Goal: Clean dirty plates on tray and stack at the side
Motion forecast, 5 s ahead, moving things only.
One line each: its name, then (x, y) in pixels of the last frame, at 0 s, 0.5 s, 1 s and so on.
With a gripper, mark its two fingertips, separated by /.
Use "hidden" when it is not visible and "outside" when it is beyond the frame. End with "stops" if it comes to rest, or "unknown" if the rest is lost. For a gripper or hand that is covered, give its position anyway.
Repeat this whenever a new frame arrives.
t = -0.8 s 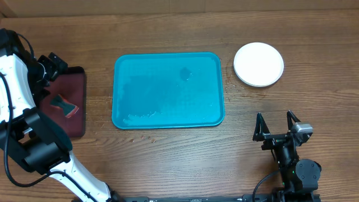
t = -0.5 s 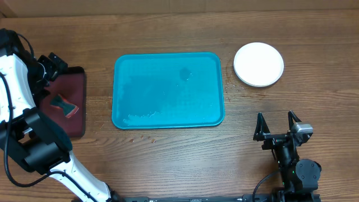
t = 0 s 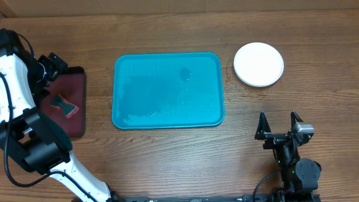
robot's left gripper: (51, 92)/(67, 70) (51, 92)/(67, 70) (51, 92)/(67, 70) (51, 94)/(68, 72) (56, 87)/(78, 68) (84, 104)/(114, 97) (88, 121)/(119, 119) (100, 117)/(130, 119) (99, 117)/(130, 119) (97, 119)/(127, 118) (94, 120)/(124, 118)

